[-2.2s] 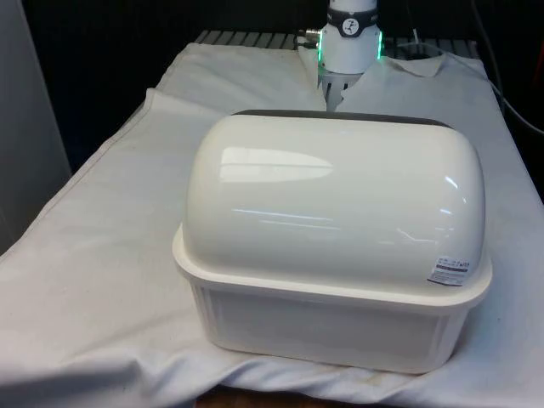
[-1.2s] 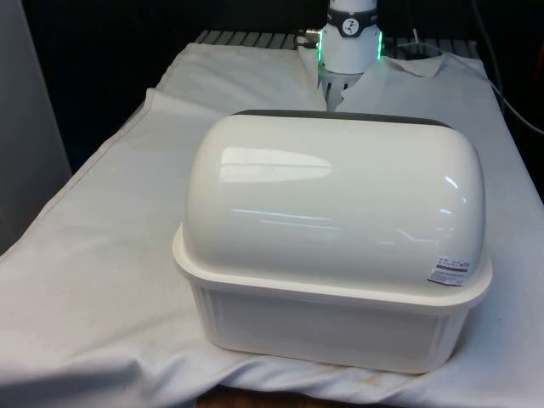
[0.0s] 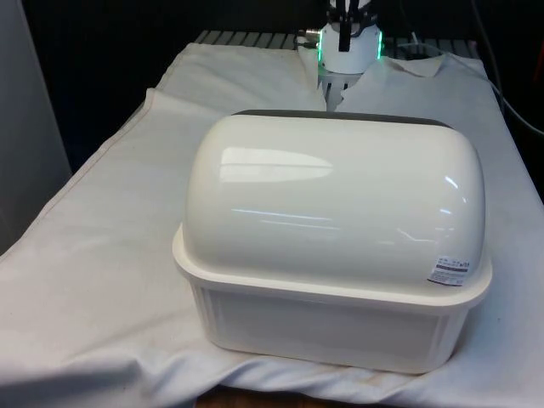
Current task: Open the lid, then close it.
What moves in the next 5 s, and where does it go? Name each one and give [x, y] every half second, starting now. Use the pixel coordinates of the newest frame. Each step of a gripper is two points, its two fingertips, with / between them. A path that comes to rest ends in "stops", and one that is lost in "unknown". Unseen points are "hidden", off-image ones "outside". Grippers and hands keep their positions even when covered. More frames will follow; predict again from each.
black two-finger gripper: [341, 50]/[347, 50] [334, 82]/[340, 82] [326, 114]/[332, 114] [326, 126]/[331, 126] [325, 138]/[331, 138] [324, 150]/[330, 150] [322, 149]/[328, 149] [320, 145]/[326, 145] [319, 130]/[326, 130] [317, 122]/[323, 122] [313, 119]/[320, 119]

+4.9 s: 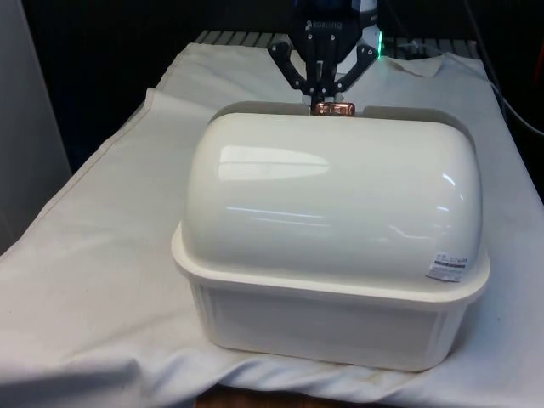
black two-finger gripper: [314, 120]/[320, 120] [309, 115]/[316, 115] [309, 102]/[316, 103] [299, 94]/[307, 94] [301, 98]/[310, 99] [317, 106]/[325, 107] [334, 115]/[342, 116] [348, 119]/[356, 120] [357, 118]/[364, 119] [366, 117]/[373, 118] [369, 107]/[376, 108]

